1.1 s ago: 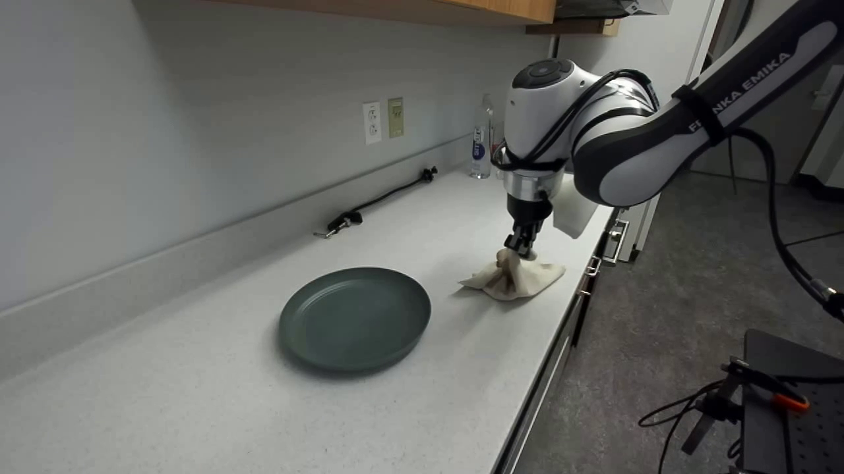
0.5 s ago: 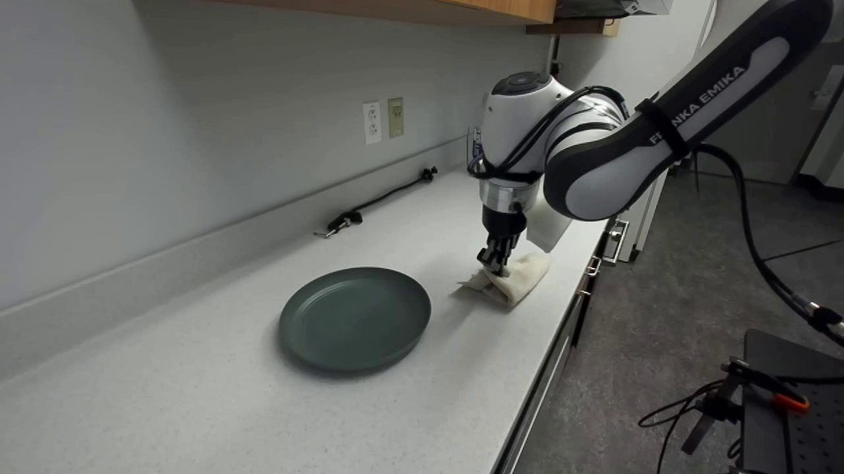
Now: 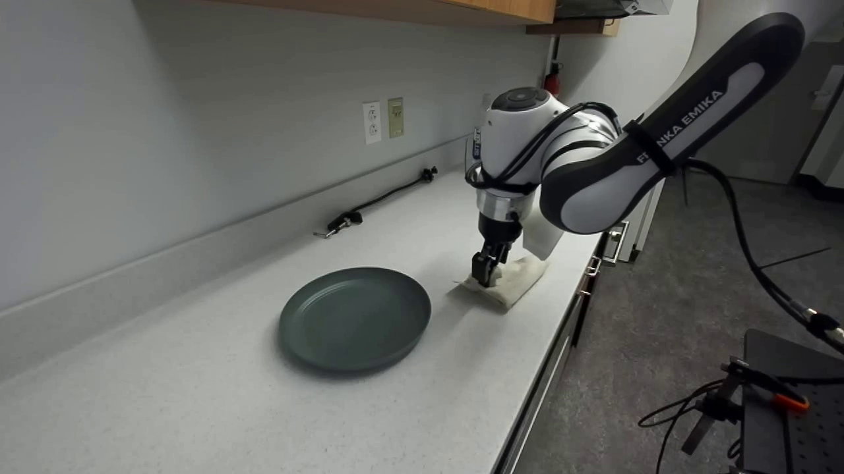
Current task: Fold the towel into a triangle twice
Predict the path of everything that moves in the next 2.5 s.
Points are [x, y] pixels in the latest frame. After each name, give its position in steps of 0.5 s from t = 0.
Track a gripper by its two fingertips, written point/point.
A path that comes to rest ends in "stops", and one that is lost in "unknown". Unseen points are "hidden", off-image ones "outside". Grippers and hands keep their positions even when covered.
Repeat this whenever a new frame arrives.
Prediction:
gripper: [499, 261]/[484, 283] [499, 230]/[477, 256] [520, 219]/[497, 244] [546, 209]/[524, 230] [549, 176]/[527, 193] [552, 167]/[531, 184]

